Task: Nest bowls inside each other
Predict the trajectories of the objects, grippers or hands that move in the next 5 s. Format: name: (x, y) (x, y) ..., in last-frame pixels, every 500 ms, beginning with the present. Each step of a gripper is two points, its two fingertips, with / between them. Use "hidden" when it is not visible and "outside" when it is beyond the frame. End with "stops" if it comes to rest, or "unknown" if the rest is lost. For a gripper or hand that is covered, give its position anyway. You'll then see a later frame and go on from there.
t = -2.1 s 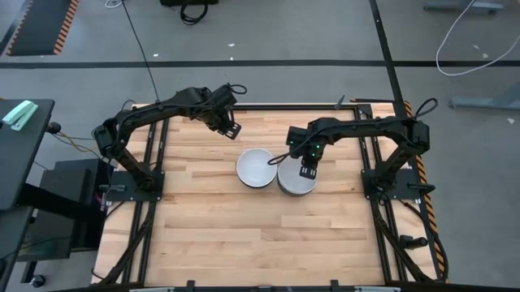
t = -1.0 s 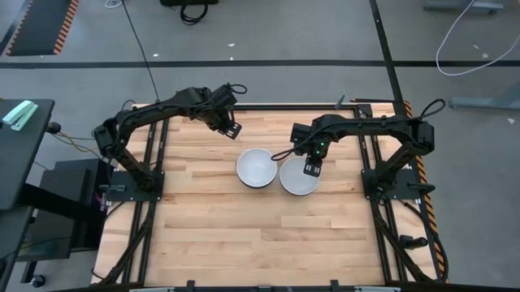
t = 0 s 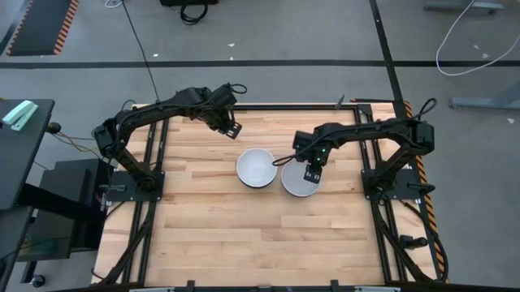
white bowl: (301, 178) (306, 184) (305, 181) (295, 164) (279, 155) (268, 158) (267, 162) (267, 166) (267, 168) (269, 166) (271, 162)
white bowl: (257, 168) (257, 168) (257, 168) (257, 168) (257, 168) (258, 168) (261, 169) (264, 170) (266, 170) (268, 168) (270, 164)
robot's left gripper: (226, 128)/(228, 129) (227, 128)/(229, 129) (225, 124)/(227, 125) (211, 120)/(212, 120) (204, 125)/(204, 125) (201, 146)/(202, 147) (217, 153)/(218, 153) (231, 154)/(231, 154) (231, 152)/(231, 152) (229, 148)/(230, 149) (229, 148)/(230, 148)
robot's right gripper: (311, 175)/(313, 170) (309, 175)/(310, 173) (307, 169)/(307, 168) (296, 150)/(297, 149) (283, 142)/(284, 141) (265, 149)/(266, 148) (266, 161)/(266, 160) (271, 149)/(271, 148) (270, 158)/(271, 153) (273, 155)/(274, 150) (277, 142)/(279, 137)

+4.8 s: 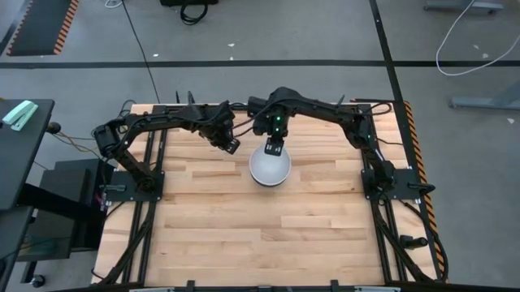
robot's left gripper: (229, 148)/(230, 148) (229, 147)/(230, 148) (229, 147)/(230, 148) (229, 148)/(230, 148) (229, 148)/(230, 148) (234, 144)/(235, 144) (233, 127)/(233, 127) (226, 122)/(226, 122) (203, 135)/(204, 136) (173, 144)/(173, 145) (172, 148)/(172, 149)
robot's right gripper: (275, 148)/(276, 143) (279, 135)/(281, 130) (272, 146)/(272, 145) (272, 144)/(272, 144) (275, 144)/(276, 144) (273, 129)/(273, 129) (286, 113)/(286, 112) (312, 124)/(312, 123) (318, 123)/(318, 122) (305, 140)/(305, 139) (314, 149)/(314, 148)

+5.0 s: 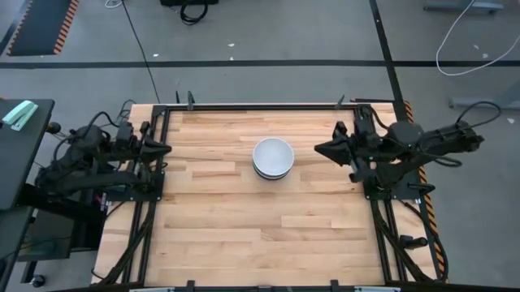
robot's left gripper: (172, 148)/(172, 149) (177, 148)/(176, 149) (185, 150)/(184, 150) (191, 153)/(191, 153) (190, 151)/(189, 153) (184, 147)/(184, 148) (181, 148)/(181, 149) (194, 153)/(194, 154) stops
robot's right gripper: (314, 149)/(314, 148) (320, 160)/(320, 160) (328, 174)/(328, 173) (335, 179)/(335, 179) (339, 177)/(338, 176) (347, 171)/(347, 170) (338, 176)/(338, 175) (314, 158)/(314, 157) (316, 146)/(315, 145) (329, 137)/(329, 137) (340, 131)/(340, 130)

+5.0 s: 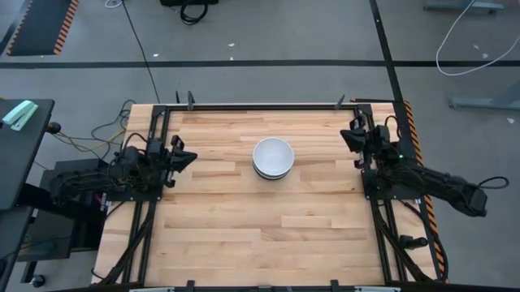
robot's right gripper: (340, 131)/(340, 130) (350, 127)/(350, 127) (362, 127)/(362, 127) (334, 132)/(334, 131) (334, 126)/(334, 126) (330, 130)/(331, 130) stops

